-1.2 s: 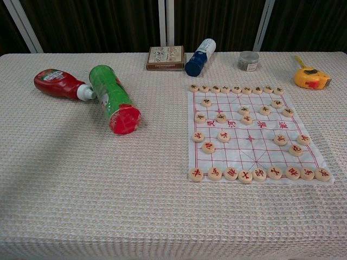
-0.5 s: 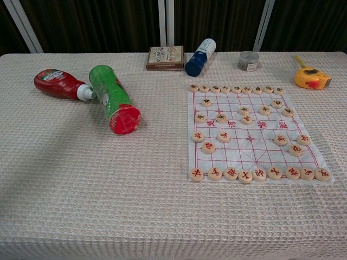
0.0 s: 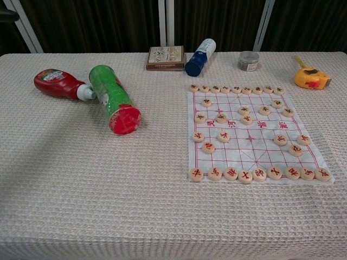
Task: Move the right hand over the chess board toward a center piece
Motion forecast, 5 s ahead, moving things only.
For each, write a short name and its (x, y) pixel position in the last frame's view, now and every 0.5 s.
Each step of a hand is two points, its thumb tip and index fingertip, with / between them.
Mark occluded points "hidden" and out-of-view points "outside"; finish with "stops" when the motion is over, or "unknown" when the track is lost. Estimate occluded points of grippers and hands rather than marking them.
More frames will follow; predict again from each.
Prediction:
round wooden chess piece with red cannon character: (296, 150) (296, 150) (296, 150) (296, 150) (296, 150) (296, 150) (296, 150) (296, 150) (295, 149) (297, 146) (280, 142)
left robot hand: (18, 17)/(11, 0) (24, 48)/(12, 10) (21, 52)/(20, 1) (21, 57)/(20, 8) (20, 62)/(20, 13) (17, 66)/(19, 17) (15, 68)/(19, 20) (10, 68)/(24, 19) (10, 69)/(24, 21) (10, 70)/(24, 22) (7, 68)/(21, 21)
right robot hand: outside outside (346, 153)/(331, 131) (329, 158)/(309, 138) (314, 156)/(300, 139) (310, 155)/(303, 140) (308, 157)/(299, 140) (302, 158)/(293, 143) (298, 157)/(289, 144) (299, 153)/(292, 140) (283, 150)/(275, 137)

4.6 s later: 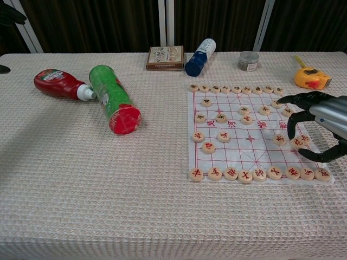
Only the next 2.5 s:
round wooden chess piece with red cannon character: (297, 144) (276, 142) (261, 143) (253, 146) stops
left robot hand: (10, 70)/(24, 23) (6, 68)/(20, 20) (4, 66)/(18, 18) (3, 65)/(17, 17) stops
right robot hand: (299, 151)/(291, 138) (279, 150)/(271, 137) (263, 150)/(255, 138) (256, 153)/(249, 141) (257, 155)/(247, 142) (266, 149)/(248, 124)

